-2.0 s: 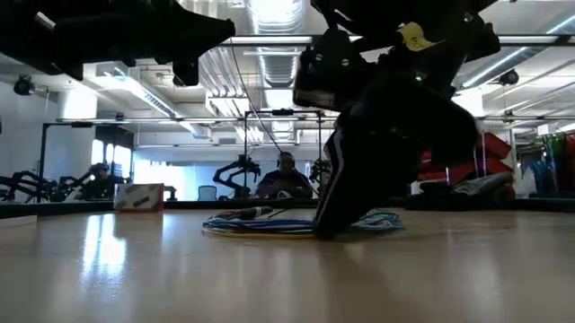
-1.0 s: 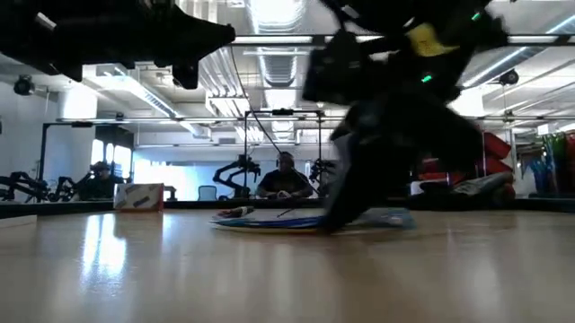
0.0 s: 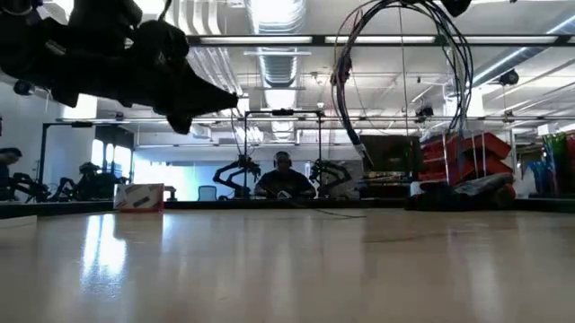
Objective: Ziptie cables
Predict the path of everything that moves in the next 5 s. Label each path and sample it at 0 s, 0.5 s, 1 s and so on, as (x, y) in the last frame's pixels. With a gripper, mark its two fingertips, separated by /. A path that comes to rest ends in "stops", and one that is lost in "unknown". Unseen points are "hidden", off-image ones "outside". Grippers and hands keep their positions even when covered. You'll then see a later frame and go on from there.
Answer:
multicolored cable bundle: (402, 76) (395, 139) (415, 190) (391, 197) (377, 204) (368, 212) stops
black zip tie: (268, 189) (281, 207) (281, 207) (280, 207) (278, 207) (276, 207) (274, 206) (273, 205) (255, 217) (270, 217) (280, 213)
left gripper: (237, 103)/(237, 98) (249, 139)/(249, 134) (250, 140)/(250, 135) (250, 139)/(250, 133) (250, 138)/(251, 133) (250, 138)/(251, 133) (248, 139)/(249, 134) stops
right gripper: (413, 0)/(406, 0) (383, 79)/(376, 74) (379, 163)/(372, 160) (335, 171)/(328, 168) (306, 171)/(295, 167) (286, 166)/(269, 161) (346, 205)/(328, 201) (346, 213)/(337, 207) (339, 213)/(321, 202) (346, 210)/(325, 197) (369, 198)/(347, 190)

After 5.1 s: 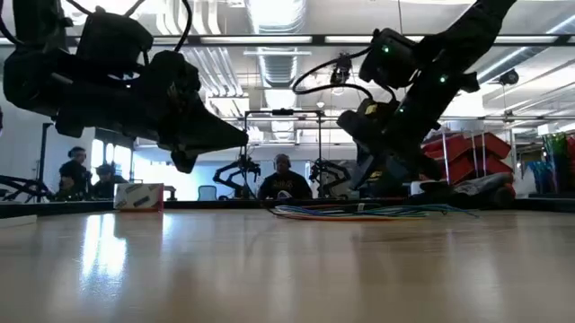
black zip tie: (282, 213) (297, 214) (308, 216) (310, 217) (310, 217) (311, 217) (311, 217) (311, 217) (305, 218) (314, 216) (315, 217)
left gripper: (246, 143)/(247, 136) (270, 170)/(271, 163) (284, 175)/(286, 169) (284, 175)/(286, 169) (284, 176)/(286, 170) (284, 176)/(286, 170) (284, 177)/(286, 170) (285, 179)/(286, 173) (280, 186)/(282, 180) (294, 172)/(296, 165) (295, 174)/(298, 167)
right gripper: (375, 196)/(352, 188) (390, 206)/(366, 207) (392, 205)/(373, 204) (392, 206)/(374, 204) (392, 206)/(374, 204) (393, 205)/(377, 202) (394, 204)/(380, 199) (390, 204)/(378, 199) stops

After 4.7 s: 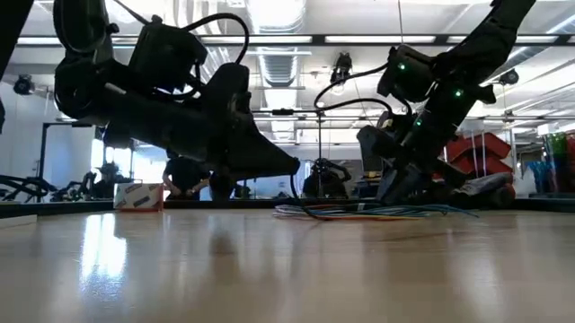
left gripper: (296, 169)/(299, 161) (294, 178)/(296, 170) (293, 179)/(296, 172) stops
right gripper: (389, 204)/(377, 199) (389, 204)/(377, 199) (380, 197)/(368, 193) (416, 200)/(404, 194) (399, 196)/(388, 190) (411, 206)/(394, 202) (402, 205)/(374, 200) (413, 205)/(388, 202) (412, 199)/(386, 198) (396, 191)/(376, 179) (384, 184)/(364, 175)

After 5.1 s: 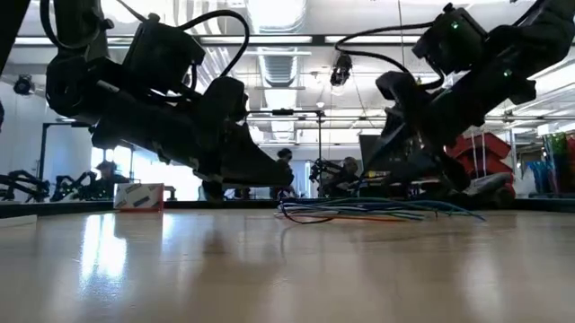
black zip tie: (319, 216) (325, 216) (325, 216) (327, 216) (334, 207) (341, 199) (340, 196) stops
left gripper: (290, 183)/(293, 176) (290, 183)/(293, 176) (290, 183)/(293, 176) (290, 183)/(293, 176) (291, 179)/(294, 172) (300, 148)/(303, 141) (307, 137)/(310, 130) (307, 139)/(310, 132) (307, 141)/(309, 134) stops
right gripper: (382, 182)/(361, 175) (367, 166)/(355, 140) (367, 170)/(356, 153) (374, 178)/(369, 173) (348, 175)/(342, 167) (359, 187)/(353, 181) (346, 184)/(340, 179) stops

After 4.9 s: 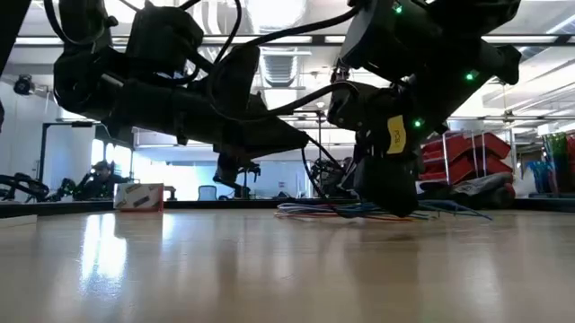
multicolored cable bundle: (376, 210) (376, 209) (376, 210) (376, 210) (376, 209) (379, 209) (383, 211) (393, 213) (408, 215) stops
black zip tie: (336, 196) (336, 195) (335, 197) (332, 195) (330, 193) (328, 191) (328, 189) (338, 186) (355, 186) stops
left gripper: (305, 144)/(308, 136) (305, 144)/(308, 136) (305, 147)/(307, 140) (304, 150)/(307, 143) (303, 153)/(306, 146) (303, 156)/(305, 148) (302, 157)/(305, 150) (312, 157)/(316, 150) (330, 156)/(334, 149) stops
right gripper: (348, 188)/(341, 183) (346, 188)/(340, 182) (346, 188)/(340, 183) (333, 178)/(327, 173) (321, 167)/(315, 162) (312, 160)/(307, 156) (316, 146)/(309, 139) (324, 134)/(315, 124) (327, 145)/(318, 139) (332, 148)/(323, 142) (338, 151)/(328, 145)

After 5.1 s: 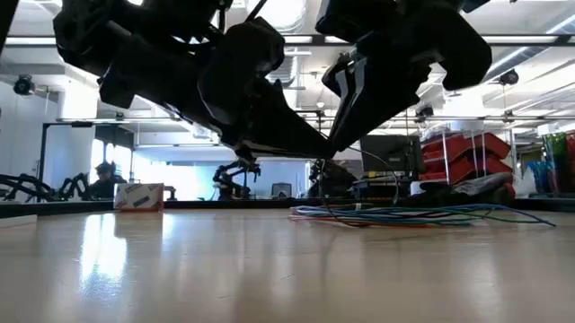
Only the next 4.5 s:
left gripper: (332, 155)/(335, 148) (314, 154)/(320, 143) (314, 155)/(322, 143) (319, 155)/(327, 144) (325, 152)/(330, 144) (328, 152)/(332, 145) (327, 153)/(332, 146) (323, 156)/(327, 148) stops

